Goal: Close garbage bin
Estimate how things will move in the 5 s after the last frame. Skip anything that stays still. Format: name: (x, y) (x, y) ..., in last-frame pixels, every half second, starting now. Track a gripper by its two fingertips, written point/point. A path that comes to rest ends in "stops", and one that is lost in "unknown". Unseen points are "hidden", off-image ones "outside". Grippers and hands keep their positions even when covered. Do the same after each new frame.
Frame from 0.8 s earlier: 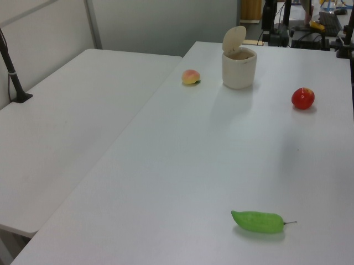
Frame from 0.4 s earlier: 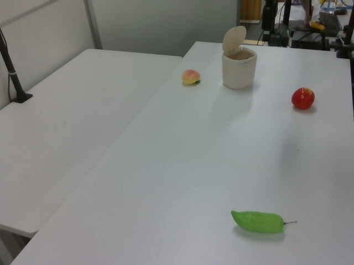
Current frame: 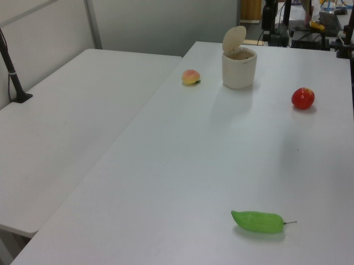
white garbage bin lid: (234, 40) (234, 40) (234, 40) (234, 40) (234, 40) (234, 40) (234, 40) (234, 40) (235, 41) (237, 46) (239, 51)
gripper: (271, 30)/(266, 41) (271, 30)/(266, 41) (269, 38)/(268, 41) (268, 40)/(268, 40) (260, 33)/(260, 33) (248, 18)/(248, 18) (240, 16)/(240, 16) (238, 23)/(238, 23) (235, 27)/(235, 27) (240, 42)/(240, 43) (245, 49)/(245, 49)

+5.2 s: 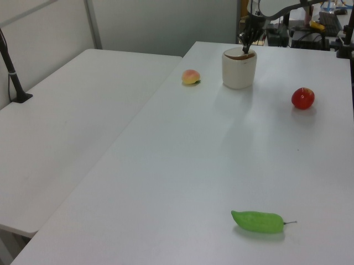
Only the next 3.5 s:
gripper: (245, 51)/(245, 51) (246, 55)/(246, 55) (246, 55)/(246, 55) (246, 55)/(245, 55) (245, 46)/(245, 46) (241, 46)/(240, 46) (255, 47)/(255, 48) (270, 36)/(270, 39)

